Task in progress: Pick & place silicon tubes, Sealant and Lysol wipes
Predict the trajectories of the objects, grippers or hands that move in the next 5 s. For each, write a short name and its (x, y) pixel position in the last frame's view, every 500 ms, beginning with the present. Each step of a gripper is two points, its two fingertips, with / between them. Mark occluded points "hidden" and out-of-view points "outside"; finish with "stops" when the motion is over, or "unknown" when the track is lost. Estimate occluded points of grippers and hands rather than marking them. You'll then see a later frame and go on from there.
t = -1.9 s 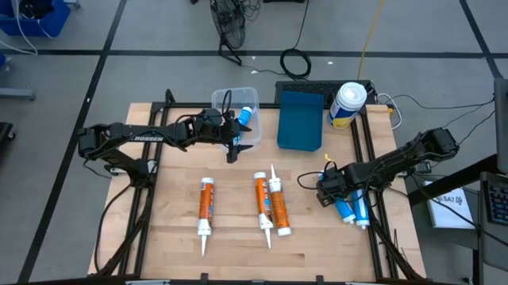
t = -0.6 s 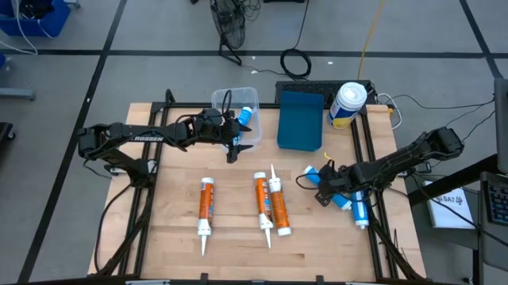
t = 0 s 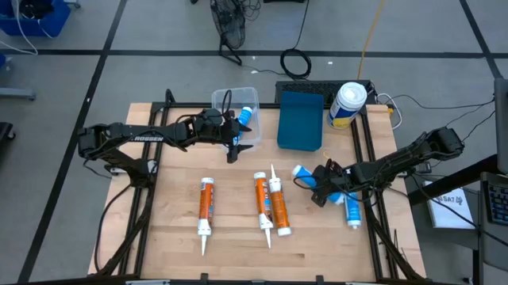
blue sealant tube: (318, 184) (310, 184) (305, 181) (301, 176) (298, 172) (298, 165) (303, 161) (307, 157) (311, 152) stops
robot's left gripper: (252, 131)/(253, 146) (252, 131)/(253, 146) (252, 131)/(253, 146) (252, 131)/(253, 146) (251, 131)/(253, 146) (251, 131)/(253, 145) (251, 130)/(253, 144) (251, 130)/(253, 144) (251, 130)/(254, 144) (253, 127)/(256, 141) (251, 149)/(249, 163)
robot's right gripper: (309, 188)/(314, 180) (302, 188)/(306, 179) (296, 188)/(298, 178) (293, 183)/(295, 173) (290, 176)/(291, 166) (291, 170)/(291, 159) (295, 166)/(295, 154) (298, 159)/(298, 148) (303, 156)/(303, 144) stops

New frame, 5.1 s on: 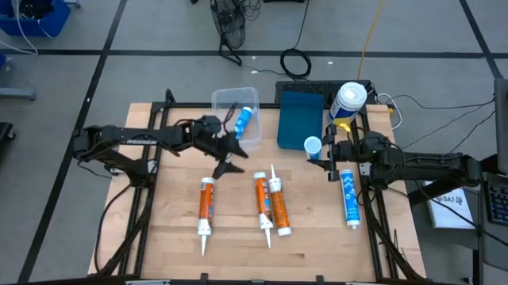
blue sealant tube: (314, 150) (313, 150) (313, 150) (308, 148) (298, 146) (291, 146) (281, 146) (268, 148) (264, 150) (260, 151) (259, 150)
robot's left gripper: (248, 158)/(244, 172) (258, 135)/(258, 151) (228, 116)/(231, 129) (215, 146)/(215, 160) (225, 140)/(226, 157) (247, 136)/(248, 153) (261, 138)/(261, 155) stops
robot's right gripper: (307, 156)/(306, 144) (307, 157)/(306, 144) (306, 157)/(306, 144) (303, 155)/(303, 142) (289, 154)/(289, 142) (283, 152)/(283, 141) (274, 154)/(273, 142) (262, 156)/(261, 144) (257, 158)/(255, 146) (253, 159)/(252, 147) (252, 159)/(251, 147)

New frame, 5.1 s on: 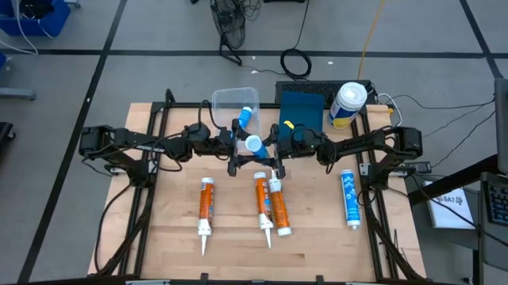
blue sealant tube: (259, 150) (259, 151) (252, 146) (249, 144) (248, 140) (243, 129) (233, 114) (231, 117) (236, 125) (237, 130) (238, 133)
robot's left gripper: (262, 138)/(261, 155) (262, 143)/(261, 156) (248, 135)/(248, 148) (244, 131)/(245, 144) (244, 130)/(245, 143) (239, 123)/(241, 137) (225, 105)/(231, 117) (224, 107)/(231, 115) (238, 120)/(242, 127) (239, 121)/(246, 130) (240, 118)/(248, 127)
robot's right gripper: (252, 159)/(251, 147) (252, 161)/(251, 148) (252, 161)/(250, 148) (251, 159)/(251, 147) (251, 159)/(251, 142) (257, 159)/(258, 139) (262, 161)/(265, 142) stops

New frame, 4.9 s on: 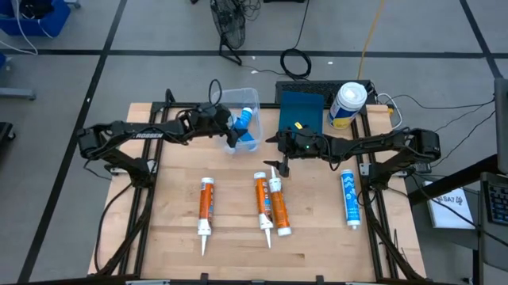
blue sealant tube: (349, 199) (349, 199) (349, 199) (349, 199) (352, 199) (355, 199) (354, 200) (334, 187) (324, 183) stops
robot's left gripper: (240, 120)/(248, 130) (233, 104)/(242, 111) (241, 114)/(247, 123) (251, 138)/(250, 150) (251, 142)/(250, 154) stops
robot's right gripper: (261, 160)/(264, 141) (262, 161)/(264, 142) (262, 161)/(265, 142) (281, 171)/(282, 152) (337, 184)/(351, 173) (342, 195)/(360, 190) (344, 210)/(364, 208) (317, 198)/(335, 198) (317, 192)/(335, 191) (321, 191)/(335, 191) (322, 191)/(333, 190)

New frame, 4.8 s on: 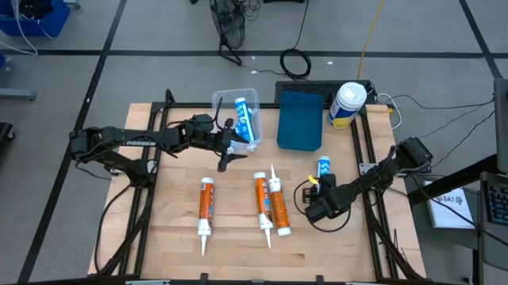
blue sealant tube: (322, 183) (320, 182) (318, 182) (316, 181) (309, 180) (303, 177) (296, 173) (288, 168) (278, 162) (271, 152) (263, 141)
robot's left gripper: (250, 143)/(248, 156) (250, 143)/(248, 156) (250, 143)/(248, 156) (250, 143)/(248, 156) (250, 143)/(248, 156) (250, 143)/(248, 156) (250, 143)/(248, 156) (250, 143)/(248, 156) (250, 143)/(248, 156) (249, 144)/(248, 157) (244, 127)/(247, 139)
robot's right gripper: (322, 191)/(334, 191) (321, 191)/(332, 191) (320, 192)/(330, 190) (317, 191)/(326, 188) (305, 191)/(314, 186) (301, 187)/(309, 182) (293, 183)/(301, 176) (286, 177)/(293, 170) (279, 170)/(285, 162) (273, 160)/(279, 152) (266, 150)/(272, 142)

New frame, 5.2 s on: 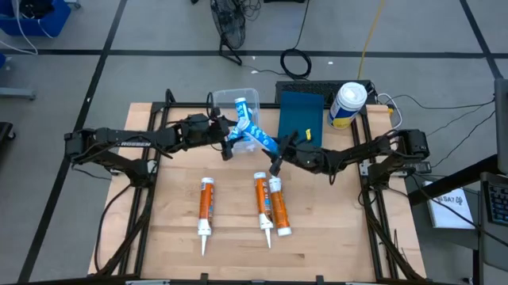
blue sealant tube: (260, 137) (251, 125) (239, 117) (228, 110) (222, 110) (221, 112) (222, 111) (220, 113) (217, 121) (225, 123) (231, 123)
robot's left gripper: (241, 124)/(245, 136) (226, 121)/(230, 134) (215, 122)/(220, 134) (216, 124)/(221, 136) (216, 125)/(221, 137) (216, 125)/(221, 137) (216, 125)/(221, 137) (211, 120)/(218, 130) (213, 116)/(218, 127) (223, 118)/(227, 129) (228, 120)/(229, 128)
robot's right gripper: (261, 147)/(266, 138) (252, 134)/(256, 124) (237, 120)/(240, 111) (220, 115)/(225, 107) (219, 122)/(223, 114) (220, 122)/(226, 114) (221, 121)/(227, 113) (221, 122)/(226, 113) (217, 129)/(221, 118) (217, 133)/(221, 122) (217, 135)/(221, 123)

